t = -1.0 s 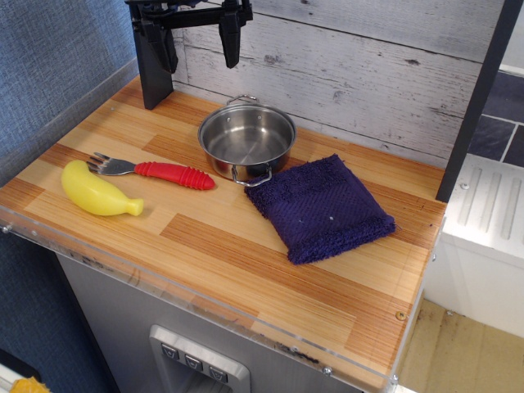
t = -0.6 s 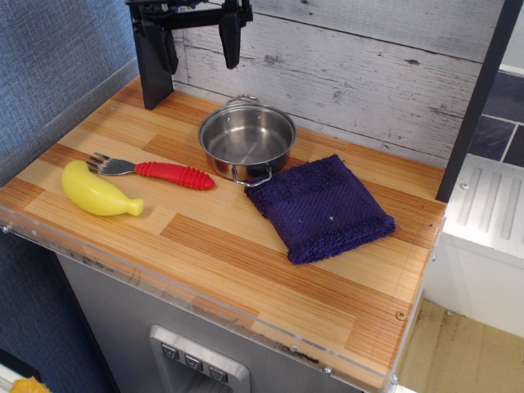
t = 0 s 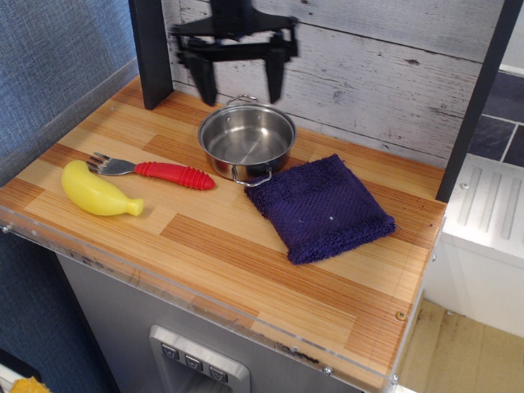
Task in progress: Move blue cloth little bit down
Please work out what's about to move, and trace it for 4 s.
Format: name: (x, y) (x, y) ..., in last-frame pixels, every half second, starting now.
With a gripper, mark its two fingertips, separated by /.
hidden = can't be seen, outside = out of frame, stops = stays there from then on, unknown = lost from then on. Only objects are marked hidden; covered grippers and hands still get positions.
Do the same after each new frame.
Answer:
dark blue cloth: (320, 210) (320, 210) (320, 210) (322, 207) (322, 207) (301, 251) (273, 269) (269, 269) (268, 269)
black robot gripper: (210, 105)/(274, 102) (251, 145)/(312, 153) (292, 185)/(350, 203) (290, 195)/(345, 213) (290, 199)/(344, 217) (267, 240)/(325, 261) (237, 276)/(300, 300) (232, 278)/(297, 301) (228, 236)/(298, 254)

